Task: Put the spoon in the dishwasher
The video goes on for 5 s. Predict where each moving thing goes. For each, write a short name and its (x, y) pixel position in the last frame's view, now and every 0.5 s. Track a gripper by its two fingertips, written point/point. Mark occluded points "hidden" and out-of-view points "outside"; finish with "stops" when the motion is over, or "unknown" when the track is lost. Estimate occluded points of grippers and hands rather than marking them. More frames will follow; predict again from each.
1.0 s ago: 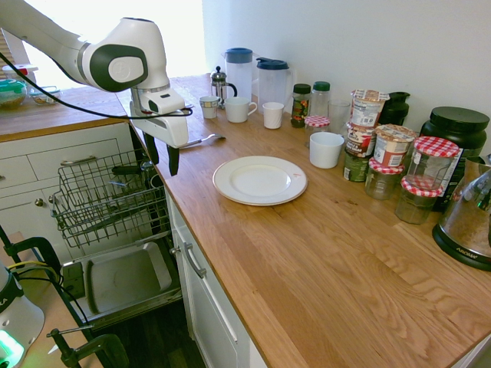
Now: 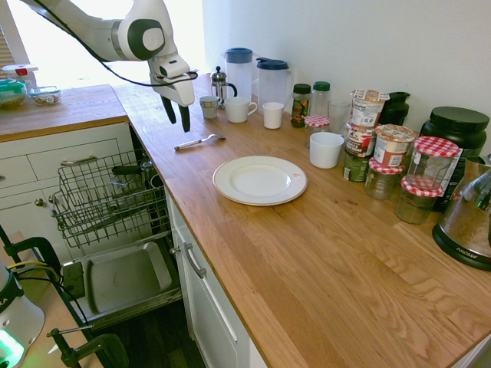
metal spoon: (200, 142) (200, 142) (200, 142) (200, 142) (200, 142) (200, 142) (193, 136) (172, 130) (143, 137) (113, 154) (98, 175)
gripper: (186, 131)/(174, 123) (204, 133)/(194, 126) (208, 141)/(199, 133) (209, 144)/(200, 135) (209, 146)/(202, 139) (208, 143)/(204, 140) (207, 138)/(206, 138) (177, 127)/(176, 127) (140, 135)/(140, 135) (116, 154)/(116, 153) (95, 181)/(95, 180)

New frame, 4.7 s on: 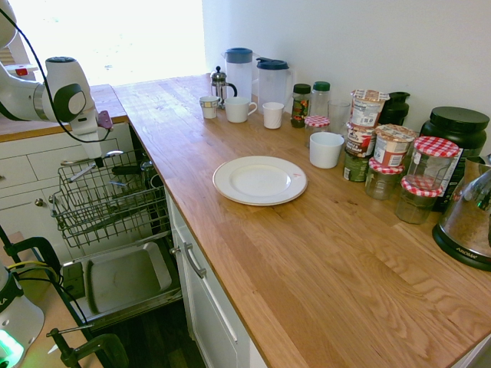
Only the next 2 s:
metal spoon: (95, 165) (101, 184) (107, 204) (108, 214) (109, 219)
gripper: (100, 165)/(100, 165) (101, 194)/(101, 193) (110, 205)/(110, 205) (110, 208)/(110, 207) (108, 209)/(107, 204)

